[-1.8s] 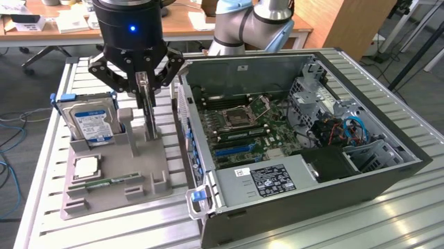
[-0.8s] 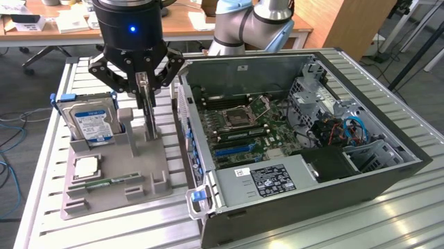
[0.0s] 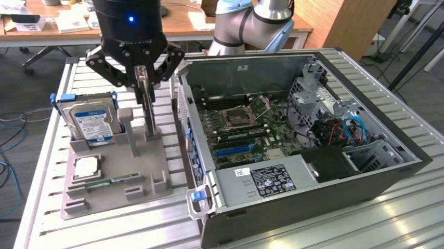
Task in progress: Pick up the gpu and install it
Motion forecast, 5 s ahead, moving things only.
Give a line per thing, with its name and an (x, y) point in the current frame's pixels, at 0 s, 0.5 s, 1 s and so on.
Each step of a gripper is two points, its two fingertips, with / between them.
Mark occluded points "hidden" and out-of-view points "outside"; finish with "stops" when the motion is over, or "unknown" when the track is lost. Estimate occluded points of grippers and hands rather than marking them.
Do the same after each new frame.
graphics card: (146, 101) (146, 96) (146, 95) (145, 94) (145, 92) (144, 85) (143, 78) (143, 74) (145, 73) (153, 73) (162, 72)
gripper: (151, 102)/(141, 103) (151, 97)/(141, 98) (151, 96)/(141, 97) (151, 96)/(141, 97) (150, 94)/(140, 95) (149, 88)/(139, 90) (149, 82)/(138, 83) (148, 79)/(138, 80) (150, 78)/(140, 80) (158, 78)/(148, 79) (166, 77)/(156, 79)

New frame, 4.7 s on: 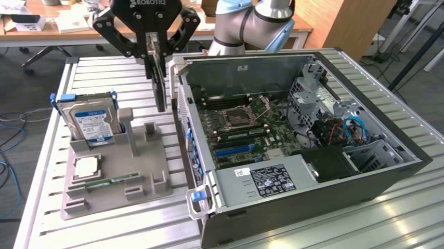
graphics card: (157, 73) (166, 72) (175, 71) (184, 71) (193, 70) (202, 70) (212, 70) (223, 69) (233, 69) (244, 68) (254, 67)
gripper: (162, 78)/(151, 79) (170, 77)/(159, 78) (178, 77)/(168, 78) (186, 76)/(176, 77) (195, 75)/(186, 77) (205, 75)/(196, 76) (215, 74)/(206, 75) (225, 73)/(217, 75) (236, 73)/(227, 74) (246, 72)/(238, 73) (256, 71)/(248, 72)

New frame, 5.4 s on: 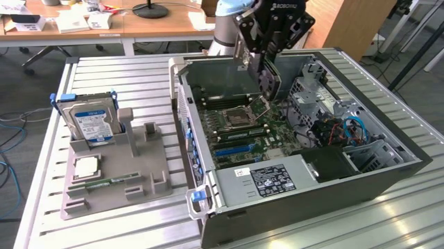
graphics card: (262, 66) (270, 66) (276, 65) (279, 65) (281, 65) stops
gripper: (264, 71)/(257, 72) (275, 70)/(267, 71) (280, 70)/(273, 71) (283, 70)/(276, 71) (287, 69)/(279, 70) stops

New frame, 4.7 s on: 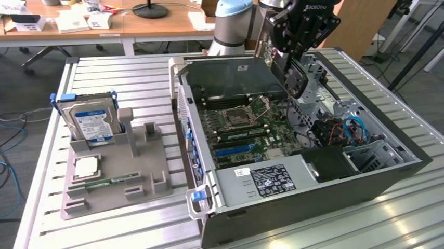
graphics card: (284, 65) (282, 65) (280, 64) (279, 64) (277, 64) (276, 64) (274, 64) (273, 65) (272, 65) stops

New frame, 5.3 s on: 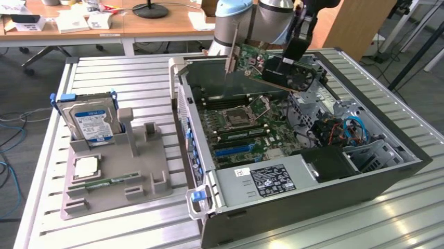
graphics card: (269, 67) (268, 68) (268, 69) (267, 71) (267, 72) (267, 73) (268, 74) stops

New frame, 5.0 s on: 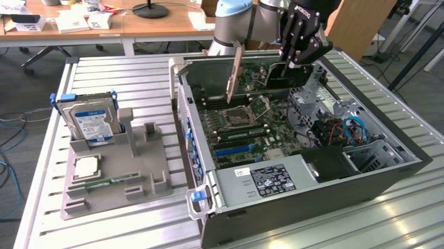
graphics card: (268, 77) (268, 78) (267, 78) (267, 79) (266, 81) (265, 84) (265, 86) (264, 87) (262, 86) stops
gripper: (280, 73)/(284, 79) (280, 74)/(284, 79) (279, 75)/(283, 80) (279, 75)/(283, 80) (278, 78)/(282, 83) (277, 82)/(280, 87) (276, 84)/(280, 89) (276, 84)/(279, 89) (274, 82)/(278, 87) stops

